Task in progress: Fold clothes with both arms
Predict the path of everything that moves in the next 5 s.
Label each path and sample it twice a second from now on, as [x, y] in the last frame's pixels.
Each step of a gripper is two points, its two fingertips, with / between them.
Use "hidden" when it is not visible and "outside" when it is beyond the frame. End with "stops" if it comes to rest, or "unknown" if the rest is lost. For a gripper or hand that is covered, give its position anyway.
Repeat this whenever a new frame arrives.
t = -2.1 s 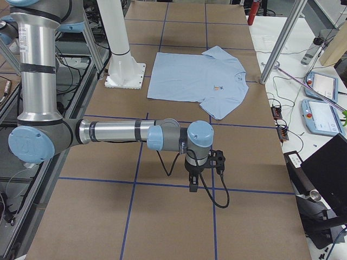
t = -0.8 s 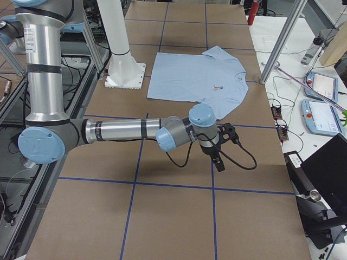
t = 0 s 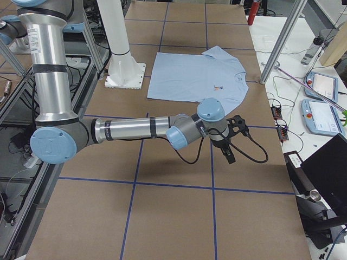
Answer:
robot's right gripper: [222, 145]/[231, 161] [230, 128]/[234, 145] [230, 107]/[231, 120] [223, 107]/[223, 116] [222, 113]/[222, 121] [219, 115]/[219, 121] [218, 117]/[219, 122] [219, 117]/[219, 120] [220, 117]/[220, 117] [223, 108]/[223, 108] [220, 91]/[220, 91]

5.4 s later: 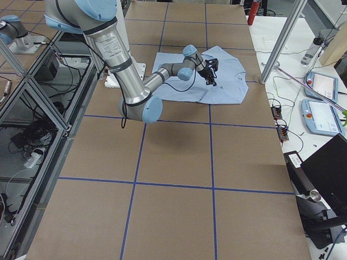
robot's left gripper: outside outside outside outside outside outside/[211, 2] [219, 18]/[218, 22] [221, 34]/[221, 37] [218, 40]/[219, 43] [216, 44]/[216, 47] [216, 45]/[216, 47]
robot's right gripper: [215, 85]/[215, 85] [214, 84]/[214, 84] [216, 86]/[216, 86] [217, 83]/[217, 86] [227, 75]/[227, 84] [238, 78]/[241, 89] [240, 97]/[245, 110] [238, 100]/[243, 113] stops

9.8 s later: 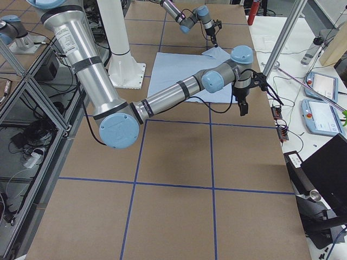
robot's left gripper: [216, 47]/[216, 48] [216, 48]/[216, 48] [217, 47]/[217, 48] [216, 56]/[216, 56] [217, 63]/[217, 63] [218, 65]/[218, 66] [216, 60]/[216, 64] [206, 47]/[205, 51] [199, 40]/[196, 43] [193, 42]/[191, 45] [187, 41]/[186, 44]
robot's right gripper: [238, 101]/[242, 115] [238, 101]/[242, 115] [237, 101]/[242, 115] [237, 101]/[242, 115] [237, 101]/[242, 115] [237, 102]/[242, 115] [237, 100]/[241, 114] [220, 86]/[222, 99] [201, 80]/[199, 93] [189, 75]/[184, 88] [171, 77]/[166, 87]

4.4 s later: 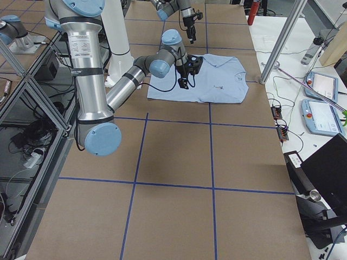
robot's left gripper: [195, 41]/[192, 44] [189, 42]/[188, 45] [179, 43]/[178, 46] [169, 49]/[169, 52] [161, 52]/[161, 55] [158, 53]/[159, 56] stops
robot's right gripper: [192, 76]/[187, 89] [174, 76]/[169, 87] [162, 79]/[157, 89] [156, 79]/[151, 88] [156, 77]/[151, 87] [156, 77]/[151, 86] [156, 77]/[151, 86] [157, 77]/[151, 86] [157, 77]/[151, 86] [157, 77]/[151, 86] [154, 84]/[150, 92]

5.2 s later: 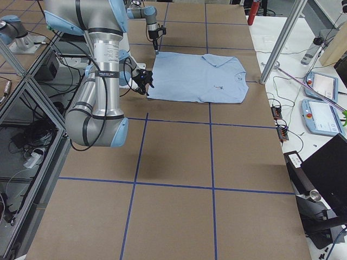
light blue t-shirt: [197, 79] [197, 79] [197, 79] [197, 79] [197, 79] [195, 77] [191, 74] [189, 72] [195, 75] [201, 77] [202, 77]
robot's left gripper: [157, 55]/[157, 55] [157, 55]/[157, 55] [157, 55]/[157, 55] [157, 55]/[157, 55] [157, 55]/[157, 55] [157, 52]/[157, 53] [149, 35]/[149, 35] [157, 28]/[157, 28] [182, 29]/[181, 30] [201, 34]/[201, 34] [211, 44]/[211, 45]
robot's right gripper: [153, 88]/[149, 96] [151, 93]/[147, 100] [151, 94]/[147, 100] [150, 95]/[148, 100] [150, 96]/[148, 98] [149, 94]/[149, 94] [144, 77]/[144, 77] [152, 65]/[152, 65] [176, 66]/[176, 66] [200, 79]/[200, 79] [212, 88]/[212, 88]

